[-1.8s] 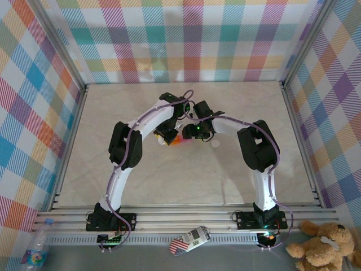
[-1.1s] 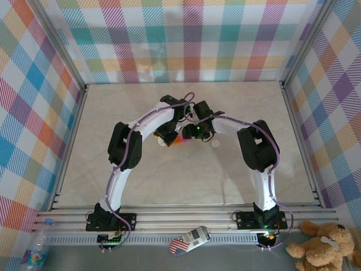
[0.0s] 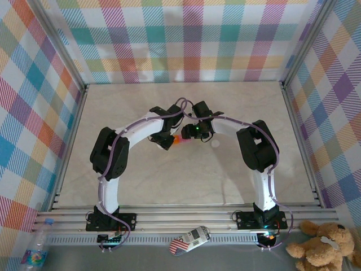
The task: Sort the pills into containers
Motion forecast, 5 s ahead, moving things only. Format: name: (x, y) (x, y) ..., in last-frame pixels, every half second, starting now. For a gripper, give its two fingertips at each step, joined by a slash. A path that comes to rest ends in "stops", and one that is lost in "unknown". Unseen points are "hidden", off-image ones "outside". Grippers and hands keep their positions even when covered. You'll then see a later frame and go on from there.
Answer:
white pill bottle: (162, 143) hidden hidden hidden (166, 141) (168, 134) (168, 124) (171, 113) (174, 103) (178, 98) (178, 97)
robot's left gripper: (159, 144)/(165, 147) (160, 145)/(165, 148) (160, 146)/(166, 149) (158, 148)/(164, 151) (158, 147)/(164, 150) (158, 141)/(165, 143) (161, 129)/(167, 131) (166, 118)/(172, 120) (170, 109)/(176, 112) (174, 102)/(180, 106) (174, 102)/(180, 106)
robot's right gripper: (184, 137)/(194, 136) (184, 137)/(194, 136) (184, 137)/(194, 136) (183, 137)/(194, 136) (183, 137)/(194, 136) (183, 137)/(194, 136) (185, 137)/(198, 137) (197, 128)/(211, 130) (211, 128)/(225, 132) (212, 139)/(226, 140) (209, 142)/(221, 142)

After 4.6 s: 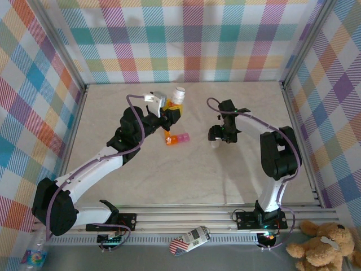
white pill bottle: (178, 97) (178, 97) (179, 97) (179, 97) (183, 102) (190, 109) (196, 113) (199, 112) (199, 113) stops
white bottle cap: (215, 143) (215, 143) (215, 143) (212, 136) (210, 117) (209, 99) (207, 101) (205, 105) (205, 106) stops
robot's left gripper: (174, 102)/(180, 106) (174, 102)/(180, 106) (175, 102)/(181, 106) (175, 103)/(181, 106) (176, 104)/(182, 108) (185, 116)/(190, 119) (192, 116)/(197, 120) (194, 116)/(198, 120) (194, 117)/(198, 121) stops
robot's right gripper: (212, 139)/(225, 140) (209, 143)/(221, 143) (210, 144)/(220, 143) (211, 141)/(217, 141) (205, 105)/(211, 106) (207, 94)/(213, 95) (205, 99)/(210, 100) (204, 102)/(209, 103) (203, 104)/(207, 105) (203, 106)/(207, 107) (204, 107)/(207, 108)

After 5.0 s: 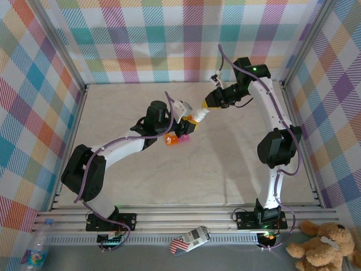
robot's right gripper: (204, 107)/(207, 108) (204, 108)/(207, 109) (204, 109)/(207, 109) (209, 107)/(212, 107) (207, 106)/(210, 106) (205, 105)/(208, 106) (204, 106)/(207, 108) (205, 110)/(207, 111) (204, 111)/(206, 112) (200, 107)/(204, 110) (197, 100)/(205, 104)

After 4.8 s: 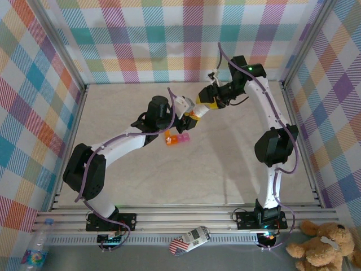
white pill bottle: (199, 111) (198, 107) (197, 102) (198, 107) (197, 108) (197, 108) (196, 109) (192, 109) (190, 107) (191, 102) (193, 98)
white bottle cap: (203, 107) (201, 102) (200, 97) (200, 102) (200, 104) (199, 103) (198, 104) (194, 105) (192, 102) (193, 97) (195, 93)
robot's left gripper: (195, 113)/(199, 119) (193, 110)/(197, 114) (193, 107)/(197, 111) (195, 114)/(197, 117) (193, 113)/(196, 116) (193, 113)/(195, 116) (192, 113)/(195, 116) (189, 113)/(192, 116) (186, 110)/(190, 113) (186, 106)/(190, 109) (190, 103)/(193, 107)
robot's right gripper: (197, 103)/(204, 107) (208, 96)/(217, 101) (212, 99)/(220, 105) (206, 86)/(214, 89) (199, 95)/(207, 99) (196, 99)/(202, 101) (196, 100)/(200, 101) (191, 99)/(196, 101) (188, 97)/(195, 100) (202, 86)/(215, 90) (199, 92)/(207, 94)

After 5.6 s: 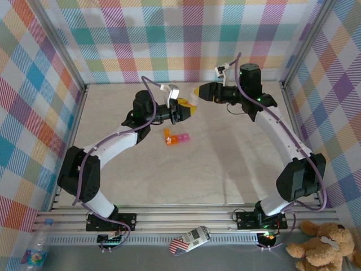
robot's right gripper: (195, 92)/(200, 93) (194, 92)/(197, 92) (188, 92)/(194, 94) (193, 92)/(205, 97) (200, 84)/(209, 86) (196, 88)/(201, 89) (197, 88)/(200, 89) (194, 86)/(199, 88) (201, 85)/(214, 89) (195, 91)/(205, 93) (195, 91)/(201, 92)

